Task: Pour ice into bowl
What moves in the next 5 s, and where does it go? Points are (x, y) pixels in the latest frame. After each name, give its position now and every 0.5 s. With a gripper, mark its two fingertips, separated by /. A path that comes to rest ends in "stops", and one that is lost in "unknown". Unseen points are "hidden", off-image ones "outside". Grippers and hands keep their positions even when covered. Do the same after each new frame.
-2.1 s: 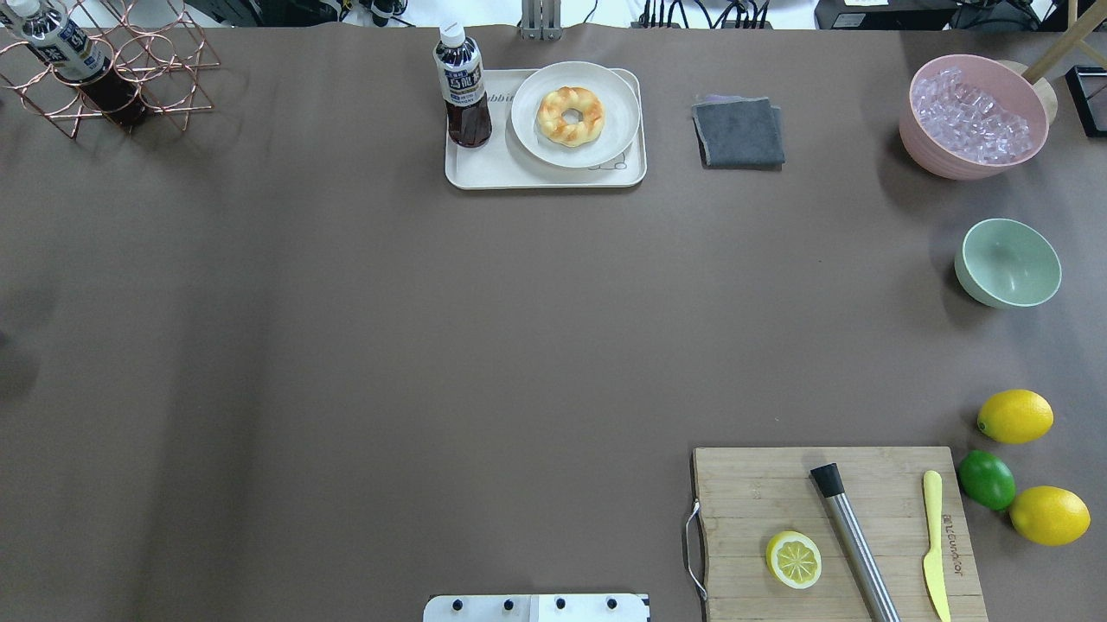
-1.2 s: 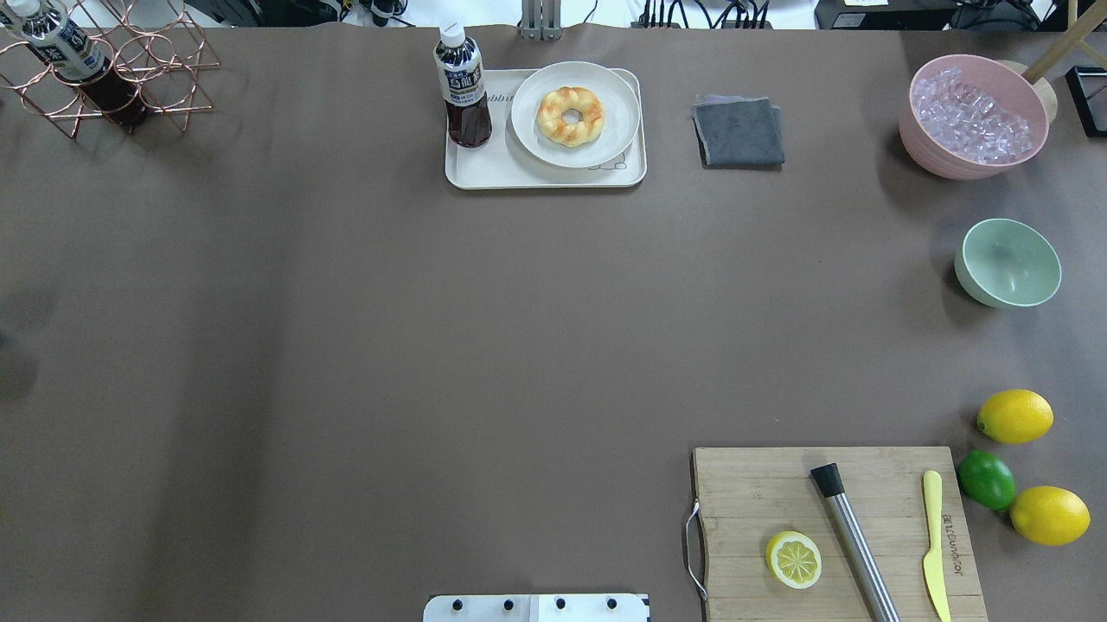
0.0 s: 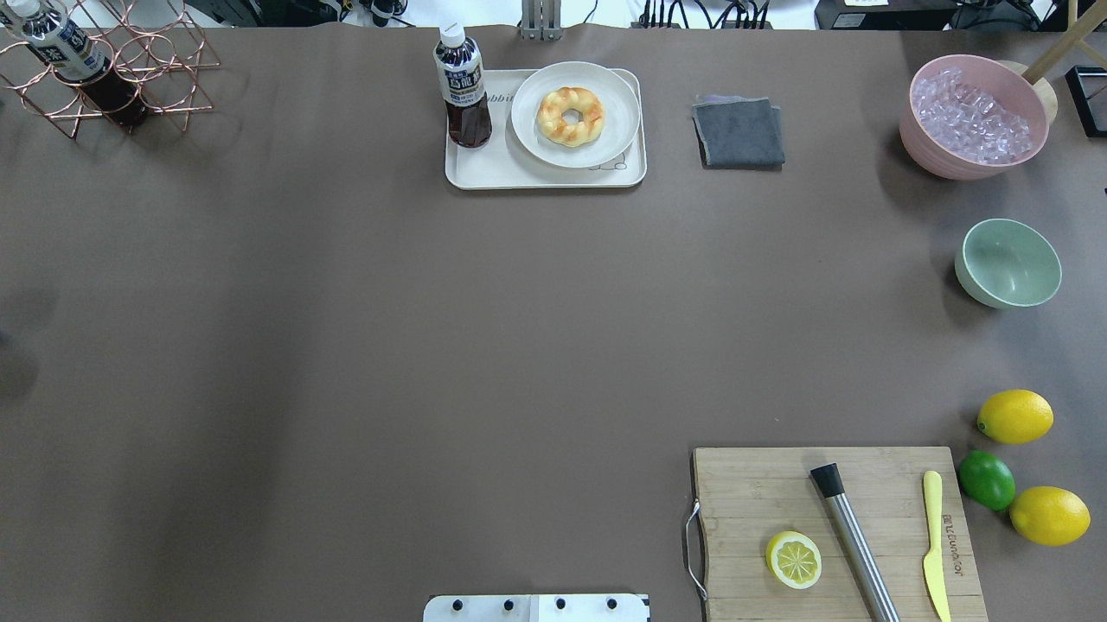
green bowl: (1008, 264) (1008, 264) (1008, 264) (1008, 264) (1004, 261) (989, 249) (973, 237) (945, 193) (884, 141) (784, 131) (675, 153)
robot's left gripper: outside outside outside outside outside outside outside outside/(16, 285) outside/(20, 306) outside/(1, 323) outside
robot's right gripper: (1103, 200)/outside (1034, 191)/(1095, 188) (1008, 202)/(1066, 196) (1016, 228)/(1073, 221) (1002, 256)/(1053, 248) (1011, 257)/(1024, 255) (1005, 247)/(1008, 246) (982, 199)/(985, 199) (935, 139)/(939, 139) (829, 137)/(833, 137) (718, 152)/(722, 152)

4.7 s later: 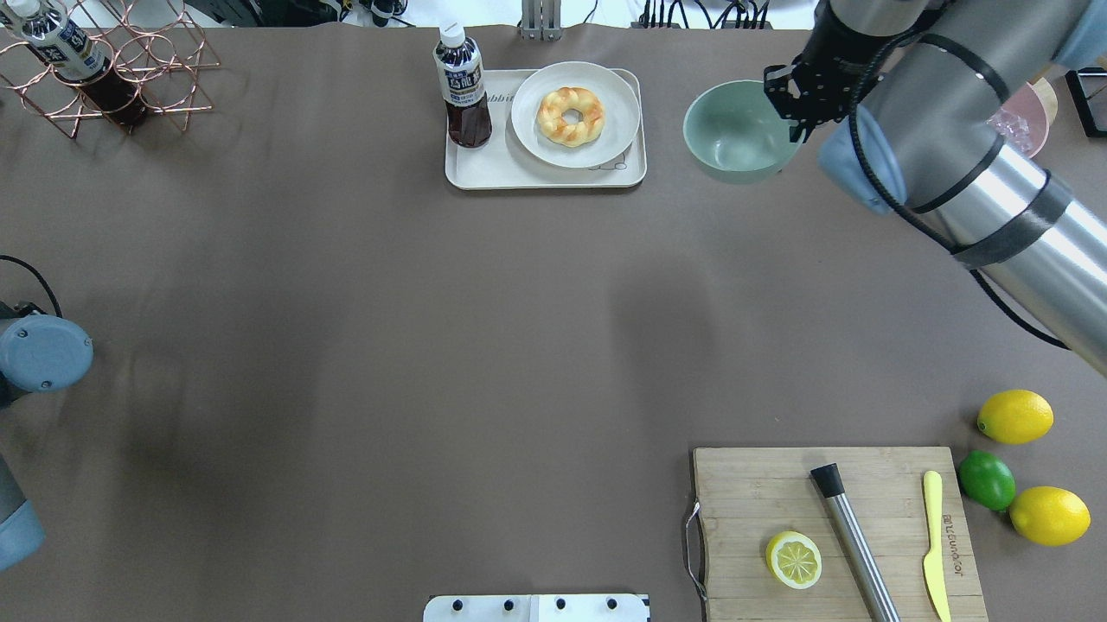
green bowl: (744, 131) (635, 166) (534, 201) (491, 238) (448, 274) (421, 299) stops
wooden mug stand: (1055, 57) (1055, 57) (1055, 57) (1055, 57) (1055, 57) (1055, 57) (1055, 57) (1055, 57) (1055, 57) (1055, 57) (1067, 80)
robot's left gripper: outside outside outside outside outside outside outside outside outside outside/(42, 219) (135, 256)/(178, 219)
robot's right gripper: (791, 139)/(795, 139) (675, 167)/(679, 168) (585, 212)/(588, 212) (514, 245)/(518, 246) (485, 278)/(488, 279) (466, 308)/(469, 308) (466, 288)/(483, 291) (511, 136)/(571, 147) (712, 43)/(772, 48) (951, 74)/(1004, 71) outside

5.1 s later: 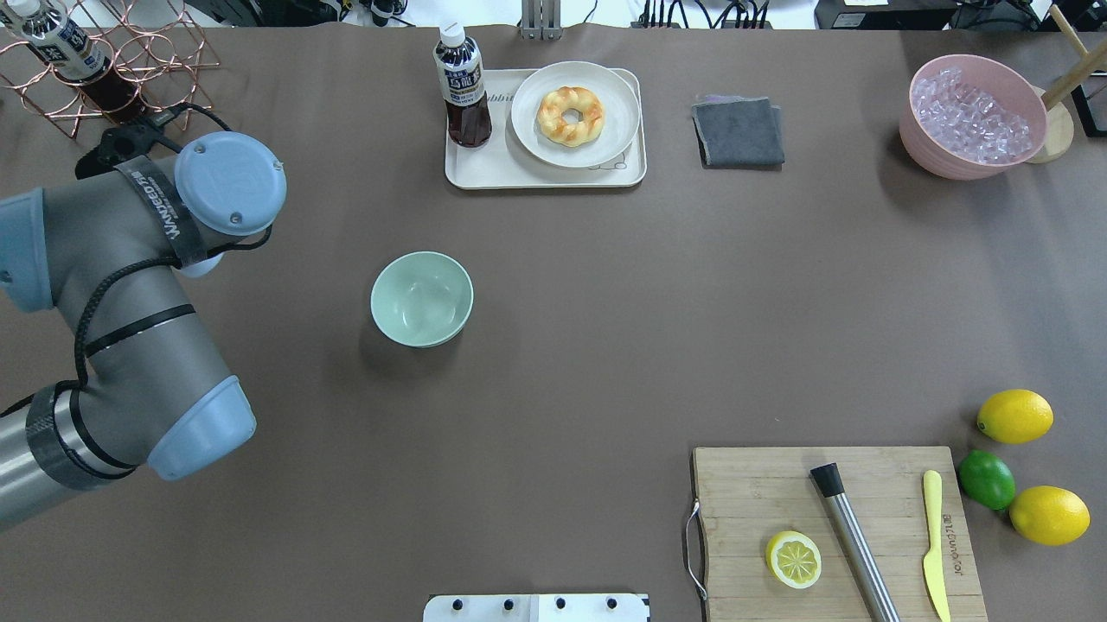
light blue cup: (190, 247) (267, 277) (344, 307) (407, 330) (441, 327) (463, 309) (462, 300) (452, 278) (461, 276) stops
robot's left gripper: (158, 261)/(200, 224) (246, 289)/(285, 248) (320, 322)/(354, 277) (384, 349)/(413, 302) (426, 348)/(451, 299) (452, 332)/(476, 283) (457, 325)/(476, 279) (453, 303)/(465, 255) (468, 303)/(475, 255) stops

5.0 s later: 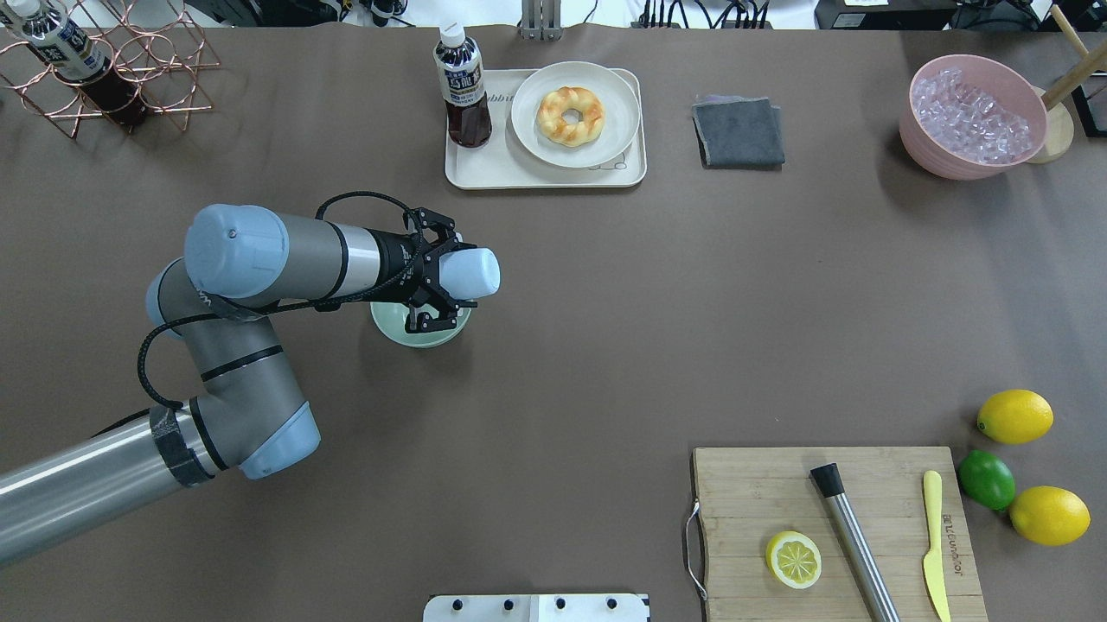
light blue cup: (464, 273) (454, 263) (441, 242) (361, 198) (281, 155) (198, 137) hidden hidden hidden hidden hidden
robot's left gripper: (476, 301)/(475, 251) (470, 293)/(463, 242) (464, 267)/(455, 215) (405, 213)/(399, 159) (300, 162)/(295, 105) (193, 163)/(200, 109) (118, 215)/(141, 167) (41, 269)/(75, 226) outside/(6, 260) outside/(5, 286) outside/(19, 292)
robot's right gripper: outside outside outside outside outside outside outside outside (1042, 147)/outside (905, 144)/(975, 159) (763, 154)/(831, 169)

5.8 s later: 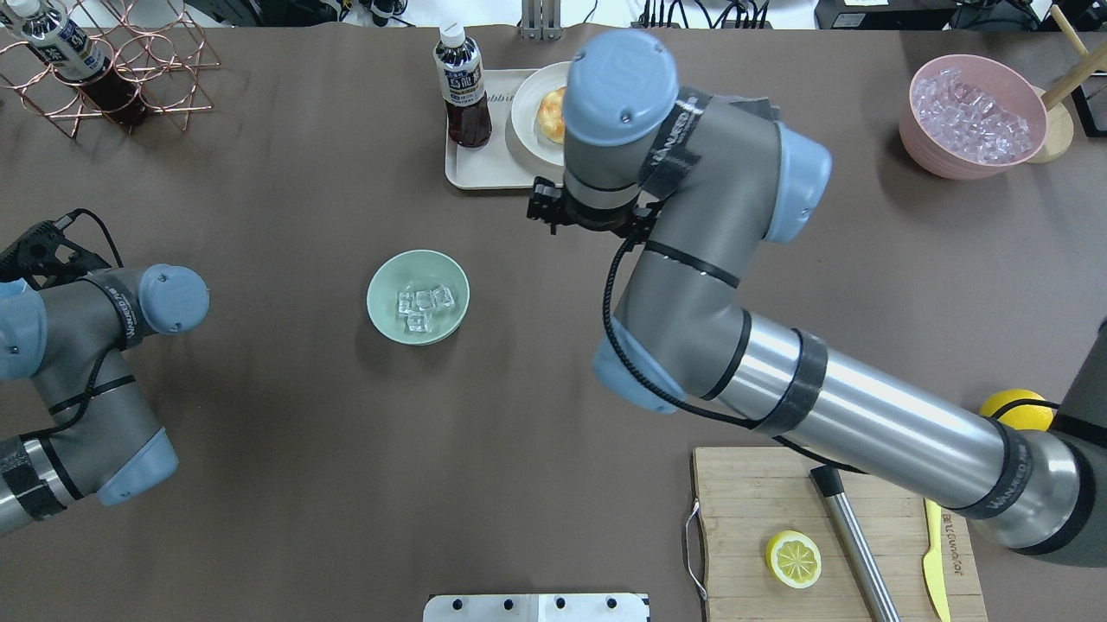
green bowl: (417, 297) (417, 297) (417, 297) (416, 296) (412, 293) (409, 290) (450, 277) (566, 245) (681, 213) (805, 207) (925, 213)
small batch of ice cubes: (424, 308) (424, 308) (424, 308) (422, 306) (418, 303) (413, 299) (451, 286) (560, 258) (670, 230) (790, 223) (907, 228)
robot's left gripper: outside/(44, 276) outside/(46, 248) outside/(21, 218) outside outside outside outside outside outside outside outside
robot's right gripper: (559, 227)/(628, 242) (454, 270)/(523, 280) (435, 272)/(501, 280) (440, 273)/(501, 280) (451, 286)/(478, 290) (454, 298)/(462, 300) (456, 275)/(459, 275) (525, 210)/(528, 210) (687, 194)/(690, 194) (853, 197)/(855, 196) (957, 199)/(960, 199)

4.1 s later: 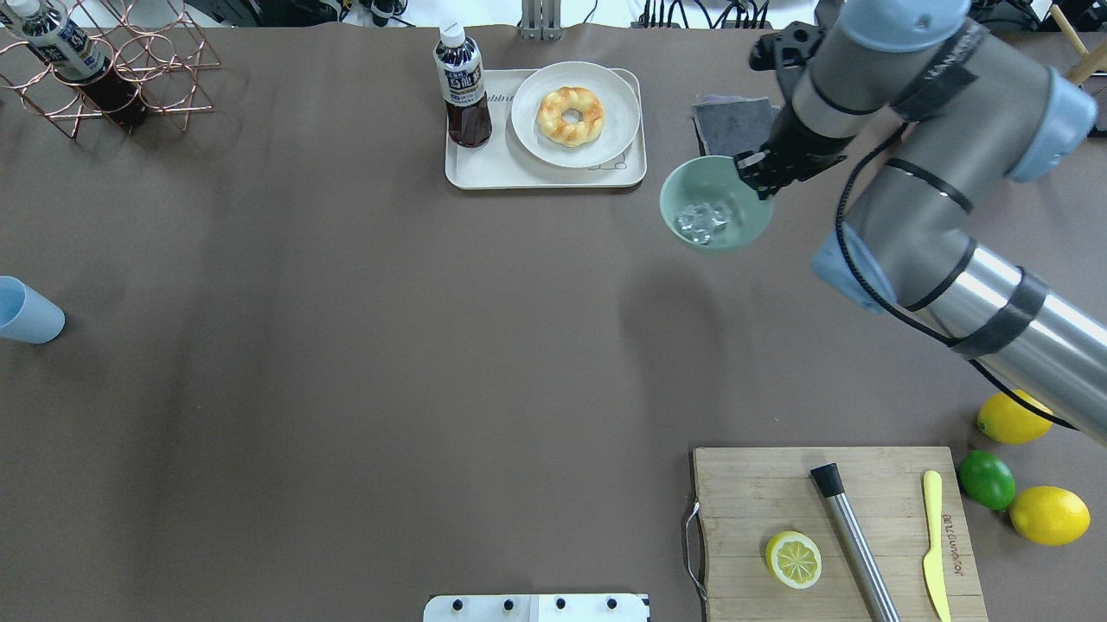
green bowl: (716, 204) (843, 208) (939, 219) (989, 240) (1038, 262) (1052, 274) (1052, 282) stops
small batch of ice cubes: (702, 221) (827, 224) (922, 234) (970, 253) (1019, 273) (1031, 284) (1028, 292) (1038, 287) stops
robot's right gripper: (746, 194)/(748, 194) (887, 197)/(890, 196) (983, 204)/(985, 203) (1045, 218)/(1048, 218) (1072, 247)/(1074, 246) (1080, 259)/(1082, 259) (1077, 262)/(1089, 258) (1072, 263)/(1096, 254) (1072, 238)/outside outside outside

